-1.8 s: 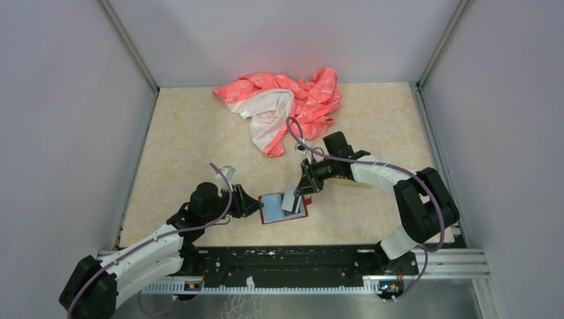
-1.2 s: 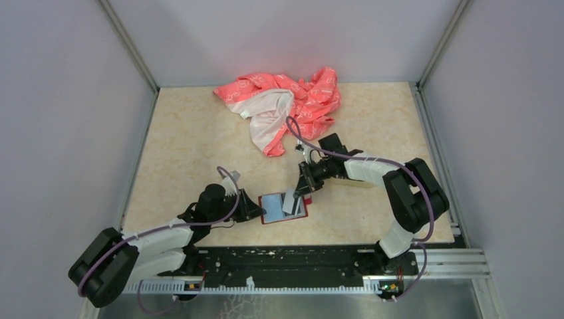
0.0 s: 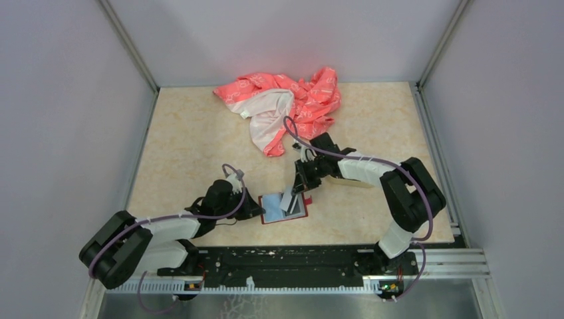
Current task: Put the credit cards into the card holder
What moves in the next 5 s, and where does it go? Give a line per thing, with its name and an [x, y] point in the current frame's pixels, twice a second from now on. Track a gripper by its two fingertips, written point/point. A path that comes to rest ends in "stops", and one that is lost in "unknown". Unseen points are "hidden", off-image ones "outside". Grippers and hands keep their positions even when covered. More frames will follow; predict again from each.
robot's left gripper: [263, 210]/[264, 210] [262, 210]/[263, 210] [263, 209]/[264, 209] [263, 207]/[265, 207] [262, 205]/[263, 205] [262, 205]/[263, 205] [263, 204]/[265, 204] [263, 195]/[268, 196] [292, 201]/[298, 201] [291, 199]/[298, 200] [287, 199]/[295, 200]
robot's right gripper: [292, 193]/[292, 193] [290, 198]/[290, 198] [288, 202]/[288, 202] [285, 202]/[285, 202] [287, 202]/[287, 202] [286, 202]/[286, 202] [283, 202]/[284, 202] [281, 201]/[282, 201] stops

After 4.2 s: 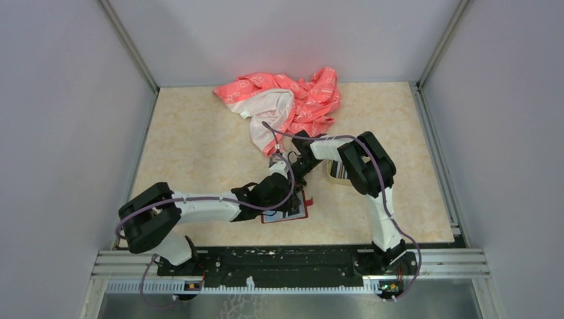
robot's left gripper: [293, 201]/[300, 202] [290, 199]/[298, 200] [285, 199]/[294, 200] [277, 198]/[287, 198] [268, 196]/[283, 200] [259, 203]/[270, 203] [261, 209]/[272, 208] [263, 208]/[273, 206] [263, 210]/[273, 208] [267, 209]/[275, 208] [272, 207]/[280, 206]
robot's right gripper: [281, 201]/[282, 201] [280, 201]/[282, 201] [279, 197]/[282, 198] [289, 187]/[291, 186] [297, 181]/[297, 176] [291, 206]/[291, 206] [289, 207]/[289, 207] [289, 211]/[289, 211] [288, 211]/[288, 210] [289, 211]/[289, 211] [290, 207]/[290, 205]

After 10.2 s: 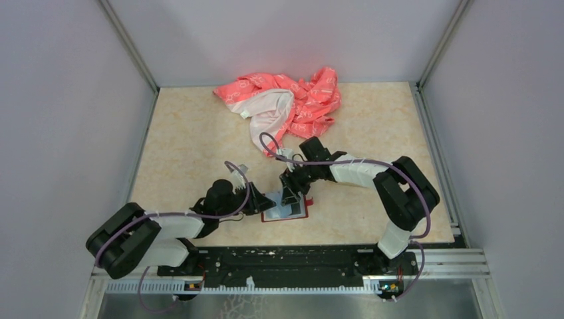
robot's left gripper: [272, 203]/[275, 203] [266, 199]/[271, 199] [268, 206]/[276, 205] [272, 205]/[281, 204] [271, 203]/[279, 202] [272, 204]/[280, 203] [273, 209]/[284, 207] stops
robot's right gripper: [282, 203]/[287, 194] [281, 196]/[287, 192] [285, 192]/[286, 191] [283, 195]/[286, 193] [287, 195]/[288, 194] [284, 200]/[286, 198] stops

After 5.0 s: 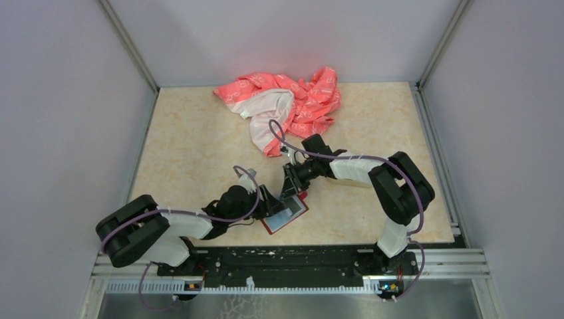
robot's left gripper: [277, 207]/[286, 205] [276, 209]/[285, 208] [275, 211]/[285, 209] [275, 211]/[284, 210] [275, 211]/[284, 209] [276, 210]/[284, 209] [276, 211]/[284, 209] [275, 211]/[284, 210] [270, 210]/[277, 209] [268, 208]/[270, 208] [270, 202]/[272, 202]
robot's right gripper: [280, 198]/[282, 197] [280, 198]/[282, 197] [281, 199]/[283, 198] [284, 200]/[287, 198] [291, 205]/[291, 190] [289, 215]/[288, 199] [289, 216]/[289, 202] [289, 214]/[291, 203] [285, 209]/[286, 206] [288, 202]/[288, 201] [292, 196]/[292, 196]

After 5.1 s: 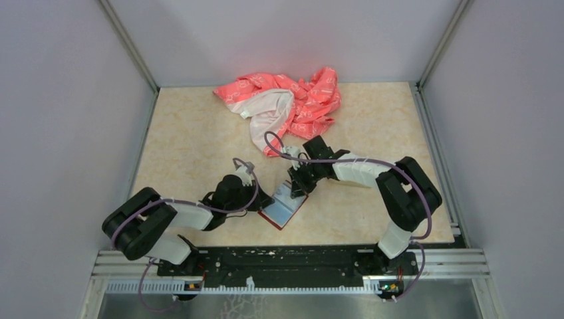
robot's left gripper: [272, 199]/[273, 199] [269, 190]/[276, 191] [267, 177]/[280, 182] [329, 157]/[338, 160] [333, 162]/[348, 165] [334, 162]/[351, 166] [341, 169]/[354, 171] [349, 170]/[360, 169] [349, 172]/[360, 172] [345, 169]/[354, 169] [343, 168]/[345, 168]
robot's right gripper: [293, 195]/[293, 195] [313, 168]/[320, 161] [338, 152]/[351, 148] [358, 165]/[358, 164] [361, 170]/[361, 170] stops

